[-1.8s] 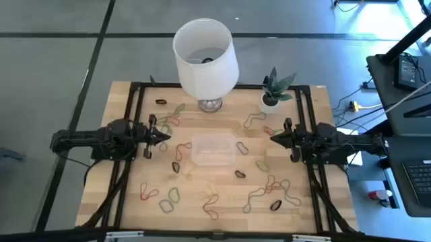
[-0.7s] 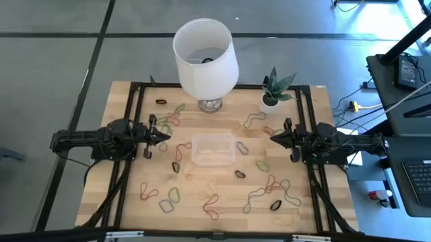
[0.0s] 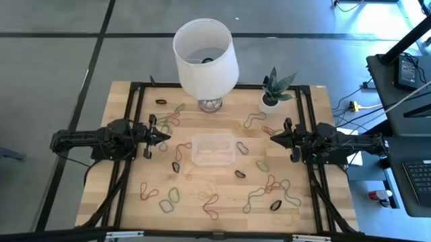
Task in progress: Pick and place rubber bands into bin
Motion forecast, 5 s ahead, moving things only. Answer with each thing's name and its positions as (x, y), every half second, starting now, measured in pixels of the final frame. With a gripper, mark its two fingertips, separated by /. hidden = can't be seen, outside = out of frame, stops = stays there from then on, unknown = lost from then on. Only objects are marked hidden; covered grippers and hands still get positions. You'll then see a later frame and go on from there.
robot's right gripper: (271, 139)/(270, 139) (273, 131)/(273, 131) (261, 118)/(261, 118) (249, 135)/(250, 133) (245, 150)/(247, 146) (247, 152)/(249, 150) (252, 141)/(252, 140) (227, 132)/(227, 132) (210, 146)/(210, 146) (209, 152)/(212, 150) (210, 154)/(215, 149)

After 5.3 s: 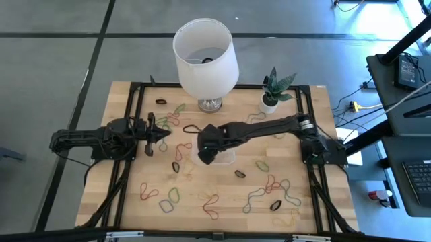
robot's left gripper: (171, 133)/(171, 133) (173, 133)/(173, 136) (171, 123)/(173, 126) (156, 120)/(161, 123) (155, 119)/(160, 121) (156, 120)/(156, 120) (156, 128)/(156, 129) (188, 131)/(188, 131) (217, 138)/(217, 138) (216, 148)/(216, 148) (215, 146)/(218, 149)
robot's right gripper: (210, 148)/(215, 143) (244, 145)/(245, 143) (254, 154)/(254, 154) (255, 148)/(256, 148) (253, 143)/(253, 143) (252, 142)/(252, 142) (259, 144)/(259, 144) (263, 145)/(263, 144) (264, 149)/(264, 148) stops

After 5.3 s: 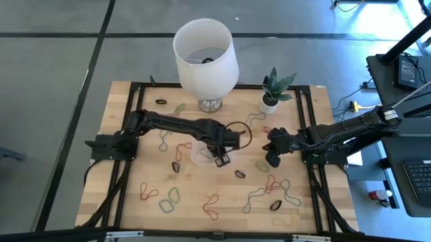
black rubber band: (240, 174) (240, 174) (240, 174) hidden hidden hidden hidden hidden (213, 150) stops
robot's left gripper: (217, 147)/(218, 150) (210, 140)/(210, 141) (182, 136)/(182, 136) (173, 137)/(173, 137) (172, 138)/(172, 138) (174, 138)/(174, 138) (174, 139)/(174, 139) (175, 142)/(175, 142) (181, 153)/(181, 153) (157, 173)/(162, 178) (147, 191)/(152, 196)
robot's right gripper: (262, 149)/(262, 149) (260, 149)/(260, 149) (249, 164)/(249, 163) (242, 176)/(245, 171) (248, 175)/(248, 175) (230, 148)/(230, 148) (214, 151)/(215, 150) (217, 151)/(219, 146) (250, 149)/(251, 148) (261, 154)/(261, 154) (259, 157)/(259, 157)

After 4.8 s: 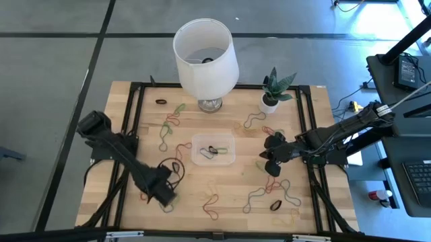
red rubber band: (147, 192) hidden (147, 192) hidden hidden hidden (156, 186) (188, 162) (204, 153) (209, 154) (209, 155)
robot's left gripper: (152, 187)/(157, 193) (148, 191)/(152, 195) (154, 190)/(154, 190) (150, 190)/(150, 191) (147, 196)/(151, 200) (147, 191)/(147, 191) (166, 176)/(166, 176) (207, 148)/(207, 148) (208, 151)/(209, 152) (208, 141)/(211, 145) (195, 137)/(195, 137)
robot's right gripper: (260, 157)/(260, 156) (258, 158)/(258, 158) (257, 160)/(257, 159) (256, 160)/(257, 159) (256, 160)/(256, 159) (256, 160)/(256, 159) (256, 159)/(256, 159) (256, 159)/(256, 159) (256, 159)/(256, 159) (255, 158)/(255, 158) (250, 148)/(250, 147)

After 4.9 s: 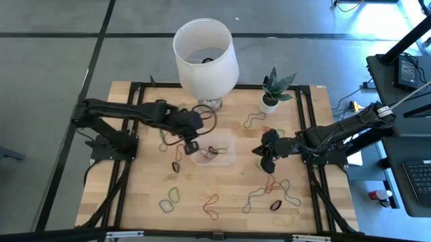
yellow rubber band: (244, 128) (244, 128) (244, 128) (246, 129) (247, 129) (248, 130) (235, 141) (222, 153) stops
robot's left gripper: (198, 136)/(198, 136) (180, 138)/(180, 138) (172, 134)/(172, 134) (172, 134)/(172, 134) (172, 134)/(172, 134) (172, 131)/(172, 131) (172, 131)/(172, 131) (172, 131)/(172, 131) (172, 130)/(173, 131) (172, 125)/(173, 127) (169, 118)/(172, 121)
robot's right gripper: (252, 152)/(252, 151) (241, 133)/(243, 131) (250, 134)/(254, 131) (254, 132)/(255, 128) (256, 132)/(256, 132) (252, 128)/(252, 128) (221, 143)/(221, 143) (221, 149)/(222, 147) (223, 148)/(226, 143) (240, 146)/(242, 142) (252, 155)/(253, 155)

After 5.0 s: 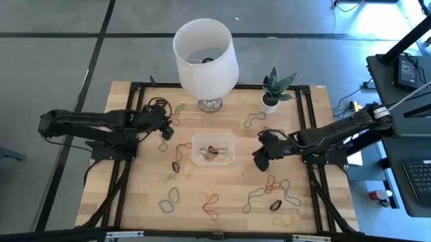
robot's left gripper: (169, 118)/(172, 121) (165, 116)/(169, 118) (167, 115)/(171, 117) (171, 105)/(175, 107) (159, 97)/(163, 98) (161, 102)/(163, 103) (161, 114)/(161, 114) (159, 107)/(160, 107) (158, 111)/(161, 116) (156, 118)/(157, 119) (159, 128)/(159, 128)
robot's right gripper: (252, 155)/(253, 155) (251, 153)/(252, 153) (251, 153)/(251, 152) (251, 151)/(251, 151) (250, 147)/(250, 147) (248, 146)/(249, 145) (248, 145)/(248, 145) (248, 144)/(248, 144) (248, 144)/(248, 144) (248, 144)/(248, 144) (259, 151)/(259, 151)

